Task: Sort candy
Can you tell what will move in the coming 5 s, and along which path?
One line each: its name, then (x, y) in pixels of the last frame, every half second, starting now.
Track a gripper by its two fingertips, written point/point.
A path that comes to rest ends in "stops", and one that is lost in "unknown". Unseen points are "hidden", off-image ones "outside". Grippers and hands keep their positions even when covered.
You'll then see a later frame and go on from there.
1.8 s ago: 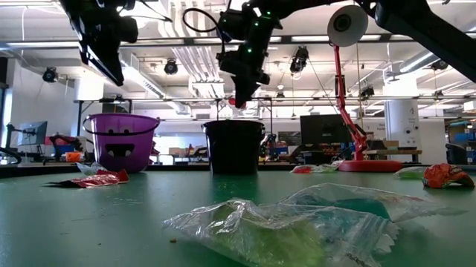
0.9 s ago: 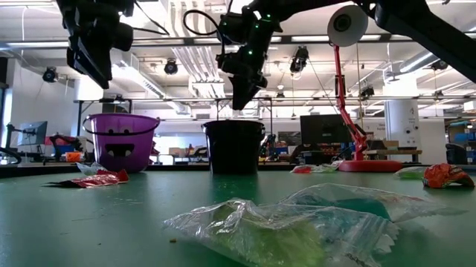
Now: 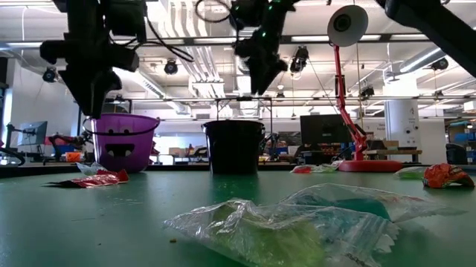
green candy in clear wrapper: (91, 169) (91, 169) (91, 169) (102, 169) (101, 168) (132, 130) (171, 94) (201, 103) (226, 111) hidden hidden
robot's left gripper: (96, 117)/(88, 115) (102, 136)/(93, 134) (96, 158)/(87, 158) (100, 172)/(91, 174) (98, 175)/(96, 175) (96, 153)/(96, 153) (176, 82)/(176, 82) (212, 96)/(212, 96) (222, 113)/(222, 113) (216, 120)/(216, 119) (202, 88)/(201, 85)
robot's right gripper: (256, 91)/(261, 93) (270, 44)/(277, 49) (267, 35)/(275, 41) (267, 35)/(275, 41) (269, 36)/(276, 41) (271, 36)/(278, 42) (271, 36)/(277, 42) (271, 37)/(277, 42) (272, 37)/(278, 42) (273, 37)/(278, 42) (282, 28)/(286, 36)

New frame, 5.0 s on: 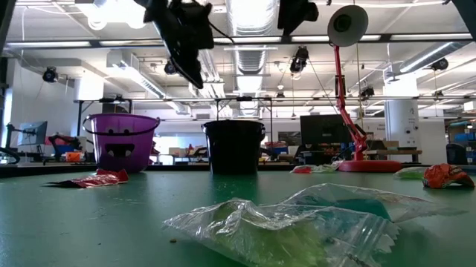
teal candy in clear wrapper: (361, 208) (361, 208) (361, 208) (361, 208) (361, 208) (363, 206) (368, 203) (373, 200) (302, 124) (255, 86) (240, 85)
robot's left gripper: (202, 88)/(201, 85) (176, 50)/(174, 45) (155, 30)/(152, 23) (150, 28)/(146, 22) (150, 29)/(147, 23) (150, 29)/(147, 23) (150, 29)/(147, 23) (147, 30)/(144, 24) (147, 30)/(144, 24) (147, 30)/(145, 23) (149, 46)/(148, 39)
robot's right gripper: (282, 28)/(286, 36) (278, 9)/(282, 22) (282, 22)/(288, 38) (352, 18)/(341, 54) (364, 24)/(341, 74) (364, 62)/(334, 108) (434, 143)/(375, 176) (439, 157)/(437, 159) (315, 101)/(315, 101) (264, 82)/(264, 82) (247, 88)/(247, 88)

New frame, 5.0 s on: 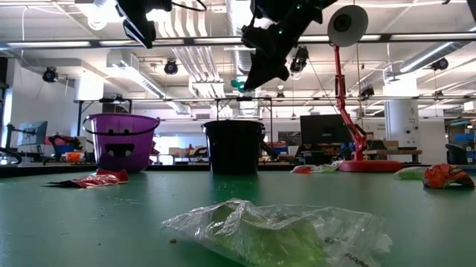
red candy packet: (94, 179) (94, 179) (94, 179) (94, 179) (94, 179) (94, 179) (94, 179) (94, 179) (96, 179) (99, 178) (109, 164)
robot's left gripper: (149, 46)/(148, 39) (152, 60)/(152, 54) (150, 59)/(150, 54) (134, 64)/(136, 58) (85, 102)/(88, 98) (77, 110)/(82, 104) (103, 128)/(114, 125) (95, 159)/(111, 155) (81, 177)/(97, 174) (88, 191)/(96, 191) (103, 176)/(103, 176)
robot's right gripper: (247, 88)/(247, 88) (246, 96)/(246, 96) (244, 102)/(246, 105) (243, 73)/(247, 75) (250, 49)/(254, 52) (261, 51)/(265, 56) (285, 40)/(288, 44) (291, 31)/(295, 36) stops

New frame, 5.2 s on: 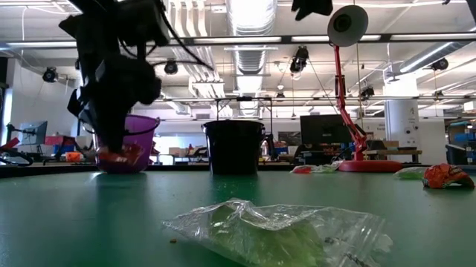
red candy packet: (115, 155) (167, 87) (196, 58) (207, 42) (215, 38) (224, 37) (246, 24) (271, 7) (292, 0) hidden hidden
robot's left gripper: (114, 156)/(114, 156) (164, 93)/(164, 93) (196, 59)/(196, 59) (203, 46)/(203, 46) (207, 36)/(207, 36) (208, 33)/(208, 33) (199, 26)/(201, 23) (167, 34)/(168, 31) (161, 37)/(162, 35) stops
robot's right gripper: (294, 13)/(297, 22) outside outside (226, 15)/(226, 25) (214, 21)/(215, 30) (222, 33)/(222, 33) (264, 36)/(264, 36) outside outside outside outside

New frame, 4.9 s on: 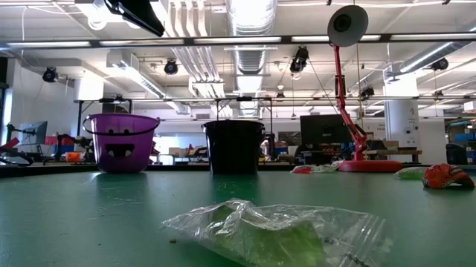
robot's left gripper: (162, 35)/(163, 33) (163, 35)/(164, 32) (163, 35)/(164, 33) (163, 35)/(164, 33) (159, 22)/(160, 19) (157, 12)/(158, 9) (155, 15)/(156, 12) (151, 18)/(152, 15) stops
robot's right gripper: outside outside outside outside (454, 37)/(449, 46) (416, 57)/(410, 63) (418, 105)/(404, 106) (430, 130)/(409, 134) (469, 139)/(442, 145) outside/(447, 146) outside/(453, 163)

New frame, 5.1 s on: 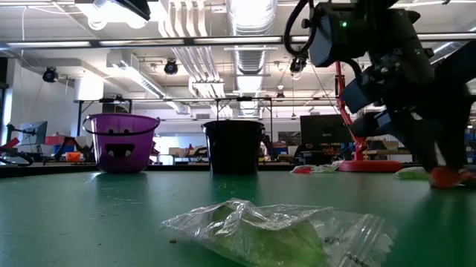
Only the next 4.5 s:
orange candy packet: (452, 177) (434, 177) (319, 82) (242, 18) (226, 10) (223, 10) (223, 9) (224, 8) (224, 7) (219, 11)
robot's left gripper: (150, 19)/(151, 16) (149, 19)/(150, 16) (150, 20)/(151, 17) (155, 22)/(160, 13) (187, 17)/(194, 6) (205, 20)/(213, 10) (217, 22)/(224, 14) (222, 17)/(223, 15) stops
robot's right gripper: (465, 160)/(446, 164) (436, 165)/(436, 165) (315, 63)/(315, 63) outside outside outside stops

